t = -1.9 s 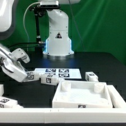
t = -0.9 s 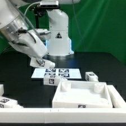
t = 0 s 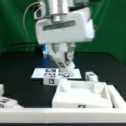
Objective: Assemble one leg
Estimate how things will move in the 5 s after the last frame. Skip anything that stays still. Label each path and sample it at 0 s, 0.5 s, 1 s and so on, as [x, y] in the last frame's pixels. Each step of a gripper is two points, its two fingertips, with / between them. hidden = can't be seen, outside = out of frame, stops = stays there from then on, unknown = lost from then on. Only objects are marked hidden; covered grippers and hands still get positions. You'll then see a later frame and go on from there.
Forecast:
white table leg: [64, 63] [93, 71] [93, 75] [94, 76] [102, 80] [104, 85] [104, 88] [103, 88] stops
gripper: [59, 59]/[66, 59] [88, 66]/[97, 66] [81, 70]/[92, 71] [87, 71]/[98, 72] [100, 75]/[111, 75] [99, 80]/[110, 81] [99, 83]/[109, 84] [99, 83]/[110, 84] [92, 82]/[115, 85] [90, 80]/[114, 82] [89, 77]/[114, 80]

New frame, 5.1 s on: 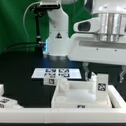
white table leg: [102, 88] [103, 88] [103, 88] [104, 89] [106, 91] [106, 91] [106, 91] [107, 91] [109, 91] stops
white square tabletop: [81, 95] [81, 95] [81, 95] [82, 96] [84, 98] [84, 98] [84, 98] [84, 98] [87, 98] stops
gripper: [91, 78]/[116, 81] [93, 80]/[116, 83] [99, 81]/[109, 83] [101, 81]/[108, 84] [105, 83]/[107, 86] [104, 81]/[123, 86] [99, 82]/[123, 87] [100, 85]/[118, 87] [106, 85]/[116, 87] [108, 85]/[111, 89] [107, 84]/[119, 90]

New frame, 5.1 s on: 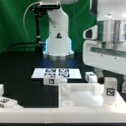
white table leg: [110, 92] [110, 92] [110, 92] [111, 92] [111, 93] [111, 93] [111, 93] [110, 93] [107, 93] [109, 93] [110, 93]
gripper: [103, 84]/[122, 91] [99, 86]/[123, 90] [102, 87]/[119, 90] [104, 87]/[111, 90] [106, 87]/[107, 91] [105, 87]/[123, 94] [100, 89]/[124, 92] [105, 89]/[118, 92] [108, 90]/[112, 94] [113, 91]/[113, 95] [107, 88]/[123, 94]

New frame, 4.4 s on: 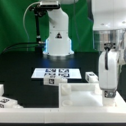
gripper: [113, 91]/[112, 95] [107, 89]/[123, 96] [99, 89]/[122, 93] [102, 90]/[115, 93] [104, 90]/[110, 94] [107, 89]/[105, 93] [106, 88]/[114, 95] [102, 89]/[117, 96] [103, 90]/[116, 93] [104, 89]/[110, 93] [106, 89]/[105, 94]

